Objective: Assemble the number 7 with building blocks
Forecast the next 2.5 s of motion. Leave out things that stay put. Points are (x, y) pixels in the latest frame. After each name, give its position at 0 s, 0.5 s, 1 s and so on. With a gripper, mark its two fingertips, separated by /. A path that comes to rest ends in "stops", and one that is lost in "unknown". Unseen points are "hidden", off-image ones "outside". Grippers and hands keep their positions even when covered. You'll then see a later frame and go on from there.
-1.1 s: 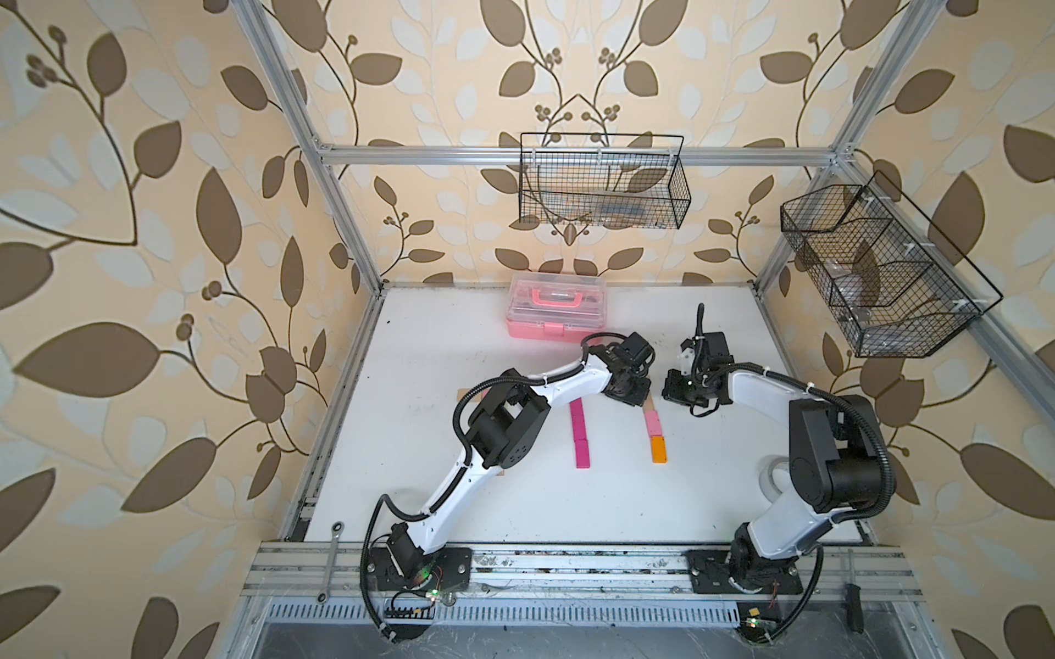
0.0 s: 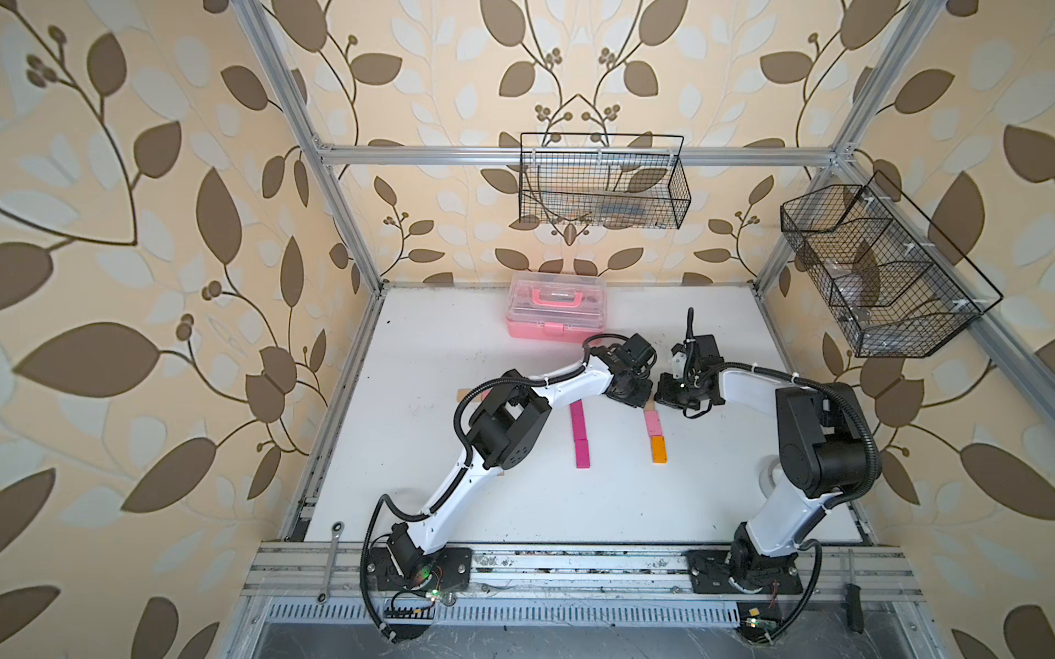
robot's left gripper: (637, 398)/(642, 400) (615, 389)/(625, 393) (551, 373)/(592, 393) (412, 378)/(459, 376) (412, 387)/(455, 385) (413, 390)/(454, 386)
robot's right gripper: (655, 398)/(656, 398) (659, 392)/(661, 393) (655, 421)/(670, 422) (655, 404)/(699, 402) (688, 381)/(730, 384) (697, 387)/(740, 393)

